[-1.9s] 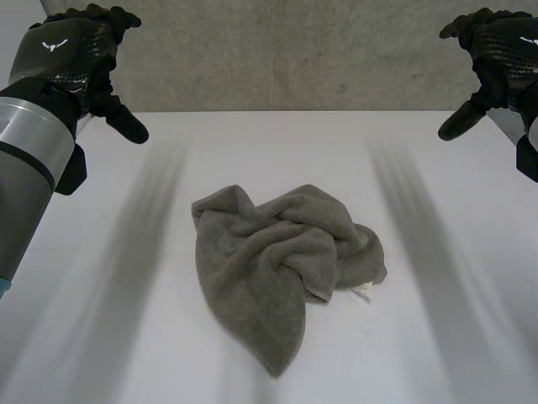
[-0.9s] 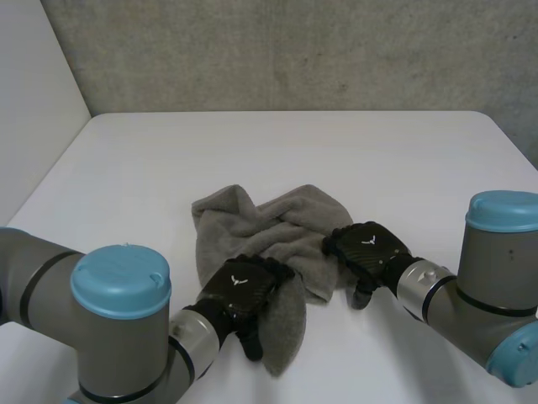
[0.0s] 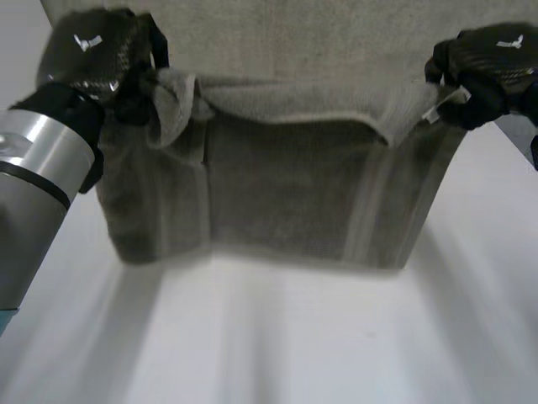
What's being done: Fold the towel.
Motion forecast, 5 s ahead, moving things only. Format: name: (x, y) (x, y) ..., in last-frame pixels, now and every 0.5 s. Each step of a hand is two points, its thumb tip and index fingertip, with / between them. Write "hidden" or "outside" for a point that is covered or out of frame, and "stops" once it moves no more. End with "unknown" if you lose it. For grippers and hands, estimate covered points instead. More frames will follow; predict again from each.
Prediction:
gray towel: (276, 168) (288, 67) (273, 189) (287, 214) (294, 214) (298, 215) (306, 216) (313, 222) stops
left robot hand: (139, 114)/(160, 88) (151, 35)/(165, 15) (172, 197)/(204, 141) (192, 244)/(221, 169) (215, 279)/(231, 226) (192, 273)/(198, 242) (175, 264)/(180, 226) (190, 258)/(198, 199) (205, 271)/(216, 211) (223, 303)/(239, 243) (213, 299)/(224, 255)
right robot hand: (446, 114)/(432, 82) (452, 7)/(439, 0) (405, 187)/(390, 167) (426, 220)/(414, 196) (434, 224)/(424, 199) (441, 222)/(430, 197) (454, 215)/(445, 191) (470, 204)/(462, 179) (472, 204)/(464, 179) (470, 208)/(461, 183) (470, 210)/(461, 184)

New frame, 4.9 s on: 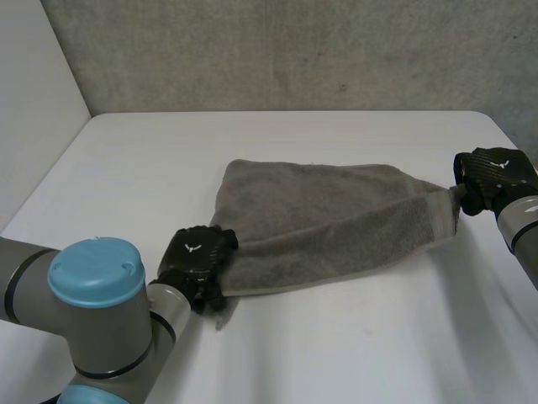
gray towel: (314, 226) (316, 222) (322, 160) (297, 157) (292, 179) (294, 202) (296, 208) (305, 208) (306, 206) (296, 196) (294, 200)
left robot hand: (219, 306)/(230, 257) (193, 275)/(200, 250) (128, 109)/(144, 73) (134, 68)/(147, 43) (161, 141)/(172, 119) (188, 232)/(197, 209) (184, 237)/(198, 214) (171, 193)/(186, 168) (160, 157)/(176, 130) (149, 156)/(165, 129) (142, 165)/(158, 140)
right robot hand: (469, 210)/(461, 185) (471, 206)/(463, 182) outside (446, 55)/(432, 32) (439, 127)/(424, 104) (432, 218)/(414, 194) (438, 245)/(416, 189) (402, 292)/(373, 224) (360, 291)/(342, 240) (391, 264)/(379, 240) (417, 266)/(405, 245)

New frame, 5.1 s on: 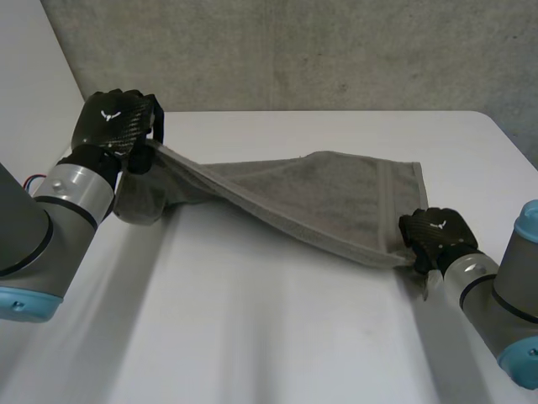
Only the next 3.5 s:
gray towel: (294, 202) (300, 209) (306, 217) (307, 217) (305, 214) (304, 211) (322, 212) (340, 213)
left robot hand: (141, 167)/(157, 143) (148, 179)/(163, 156) (154, 191)/(169, 168) (157, 192)/(175, 156) (157, 185)/(182, 127) (157, 197)/(183, 129) (154, 219)/(177, 152) (151, 224)/(173, 157)
right robot hand: (421, 268)/(409, 246) (443, 243)/(426, 218) (464, 217)/(444, 190) (470, 215)/(449, 177) (466, 231)/(445, 173) (460, 250)/(445, 197) (494, 243)/(483, 215) (532, 226)/(520, 206)

